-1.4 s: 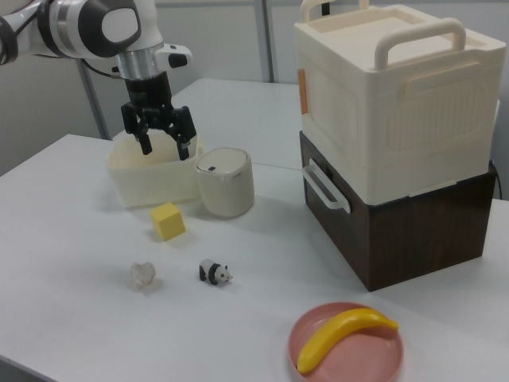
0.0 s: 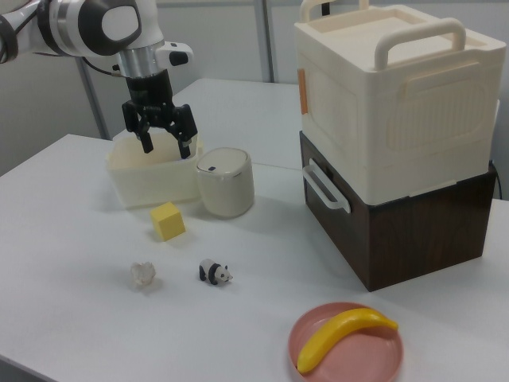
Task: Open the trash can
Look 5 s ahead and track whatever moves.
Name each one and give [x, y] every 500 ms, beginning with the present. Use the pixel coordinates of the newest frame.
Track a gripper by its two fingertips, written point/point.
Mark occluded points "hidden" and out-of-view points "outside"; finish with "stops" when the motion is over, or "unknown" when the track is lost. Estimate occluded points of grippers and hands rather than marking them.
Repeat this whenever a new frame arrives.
gripper: [186, 156]/[152, 152] [178, 160]/[162, 158] [171, 160]/[169, 160] [180, 161]/[159, 159] [172, 162]/[168, 162] [182, 159]/[182, 159] [203, 139]/[203, 139] [211, 146]/[211, 146] [215, 163]/[215, 163] [212, 144]/[212, 144] [196, 125]/[196, 125]

